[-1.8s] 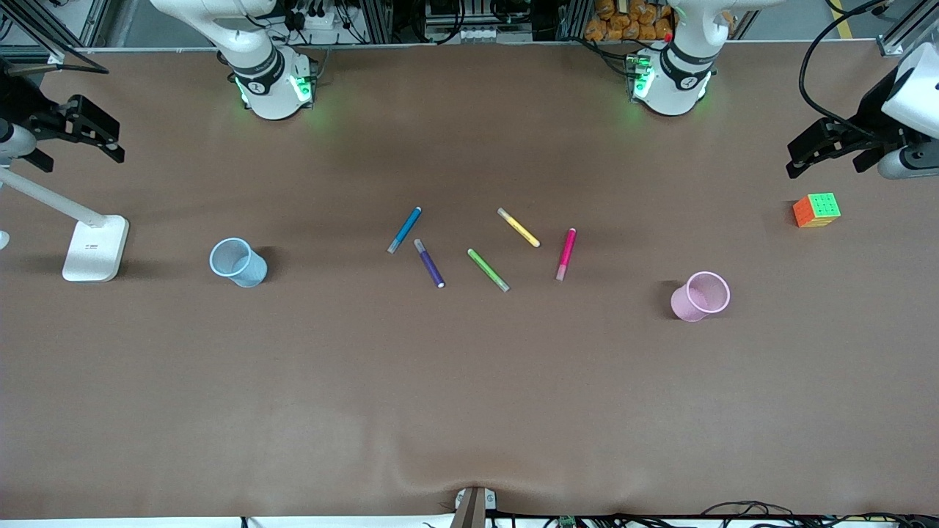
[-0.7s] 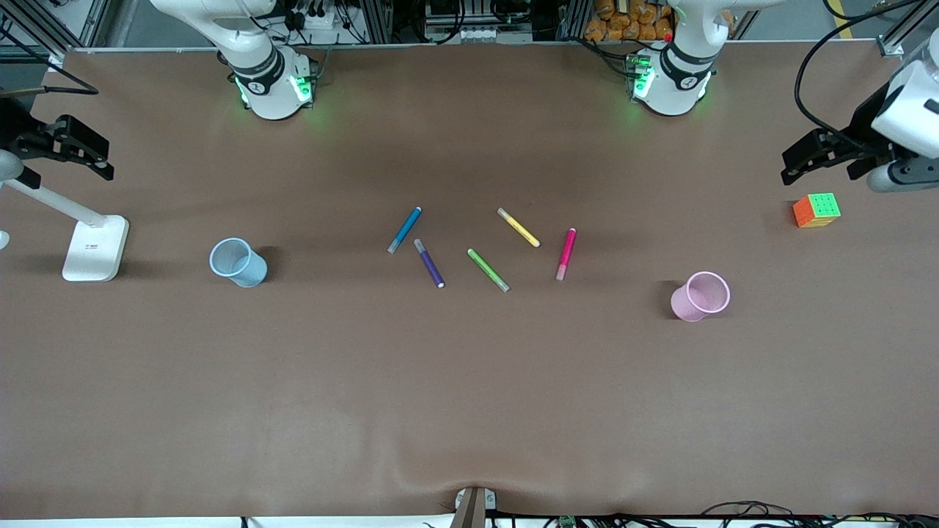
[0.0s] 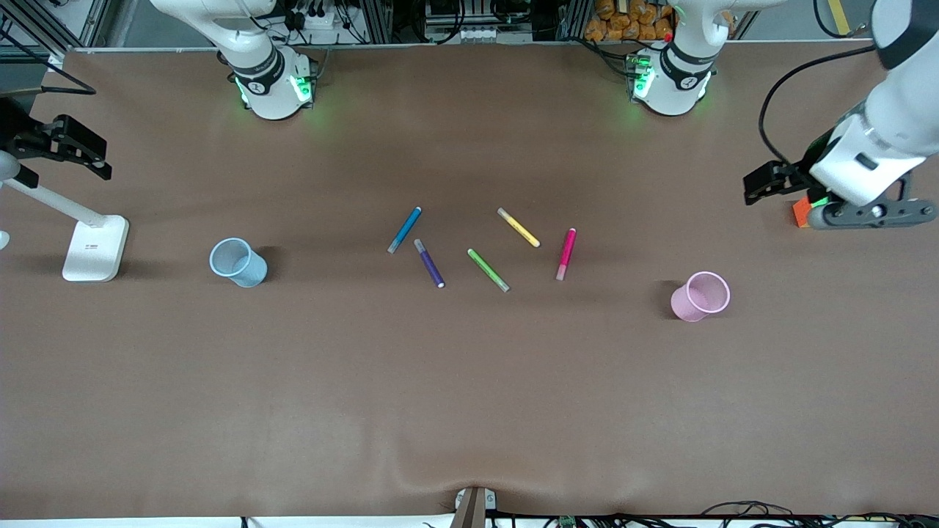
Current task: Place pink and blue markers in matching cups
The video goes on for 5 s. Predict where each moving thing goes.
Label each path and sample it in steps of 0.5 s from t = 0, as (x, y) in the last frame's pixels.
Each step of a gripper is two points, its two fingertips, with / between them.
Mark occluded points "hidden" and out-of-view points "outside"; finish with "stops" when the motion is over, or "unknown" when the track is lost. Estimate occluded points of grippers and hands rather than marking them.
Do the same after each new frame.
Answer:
robot's left gripper: (751, 202)/(809, 200) (698, 226)/(751, 228) (641, 245)/(689, 250) (596, 243)/(639, 250) (579, 243)/(619, 253) (562, 251)/(599, 263) (553, 256)/(590, 266) (550, 258)/(586, 267) (552, 259)/(583, 268) (560, 264)/(568, 266) (566, 278)/(573, 280)
robot's right gripper: (39, 182)/(107, 174) (35, 182)/(103, 175) (35, 182)/(103, 175) (51, 198)/(116, 190) (82, 230)/(138, 224) (85, 232)/(140, 232) (141, 226)/(190, 232) (221, 233)/(266, 248) (265, 236)/(303, 255) (328, 241)/(359, 263) (361, 240)/(385, 260)

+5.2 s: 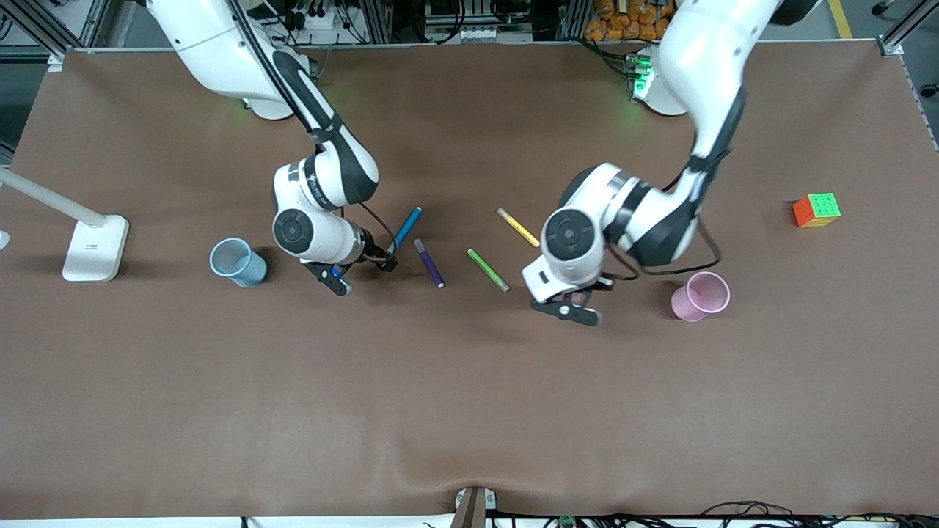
pink marker: hidden hidden hidden (778, 298) (765, 293) (750, 289) (735, 284) (726, 286) (718, 291) (714, 294) (712, 296)
blue marker: (405, 229) (405, 229) (405, 229) (404, 230) (360, 231) (306, 240) (253, 251) (235, 257) stops
robot's left gripper: (576, 284)/(583, 286) (643, 301)/(653, 304) (716, 302)/(726, 305) (767, 300)/(776, 304) (759, 296)/(768, 302) (744, 293)/(751, 300) (736, 290)/(742, 299) (724, 285)/(727, 294) (711, 293)/(713, 301) stops
robot's right gripper: (368, 241)/(391, 259) (378, 238)/(395, 253) (385, 235)/(398, 247) (390, 241)/(394, 245) (353, 244)/(358, 248) (281, 255)/(288, 257) (224, 274)/(233, 274) (214, 287)/(223, 287) (221, 288)/(228, 288) (217, 287)/(224, 286) (213, 282)/(225, 282)

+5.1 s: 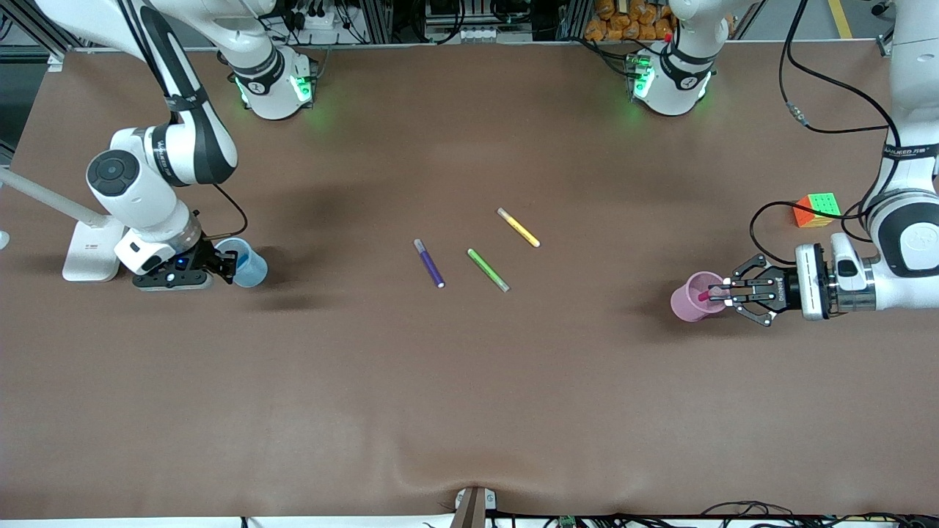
robot's left gripper: (710, 290)/(711, 298) (710, 289)/(710, 297) (709, 287)/(710, 297) (716, 274)/(718, 311) (747, 274)/(751, 320) (759, 266)/(765, 316) (768, 256)/(784, 303) (758, 251)/(784, 291) (752, 245)/(786, 273) (779, 243)/(825, 255) (789, 232)/(844, 234)
robot's right gripper: (210, 282)/(227, 281) (167, 273)/(212, 275) (118, 277)/(166, 282) (88, 248)/(143, 251) (52, 207)/(116, 209) (68, 183)/(129, 184) (62, 172)/(124, 167) (47, 172)/(113, 167) (53, 171)/(116, 166) (52, 171)/(116, 166) (44, 171)/(106, 167)

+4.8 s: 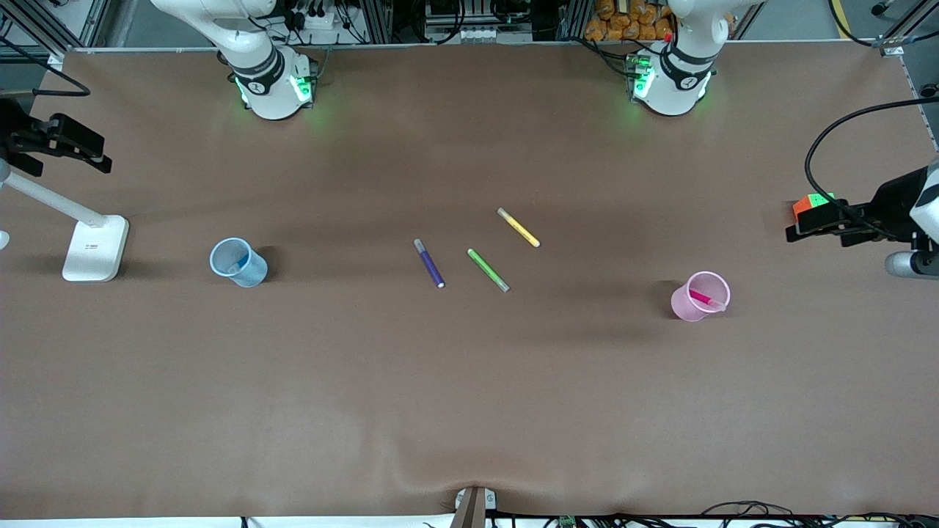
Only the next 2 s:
robot's left gripper: (790, 239)/(841, 243) (750, 207)/(808, 205) (757, 188)/(820, 184) (772, 154)/(834, 149) (782, 143)/(844, 138)

